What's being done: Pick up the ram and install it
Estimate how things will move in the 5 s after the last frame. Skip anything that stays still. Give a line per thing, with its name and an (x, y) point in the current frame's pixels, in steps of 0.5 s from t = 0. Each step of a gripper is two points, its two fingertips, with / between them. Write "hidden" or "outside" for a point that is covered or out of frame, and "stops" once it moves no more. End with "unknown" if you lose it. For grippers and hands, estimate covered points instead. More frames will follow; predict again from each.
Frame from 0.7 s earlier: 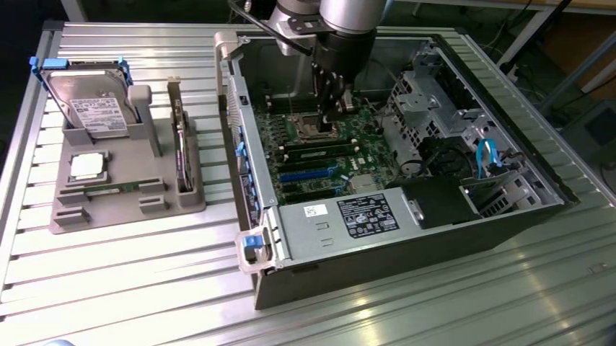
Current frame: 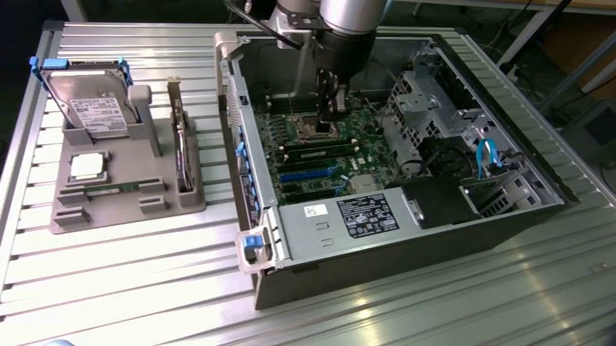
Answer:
gripper: (322, 133)/(322, 129) (320, 133)/(321, 129) (317, 132)/(318, 129) (314, 132)/(316, 129) (312, 131)/(315, 128) (311, 130)/(314, 128) stops

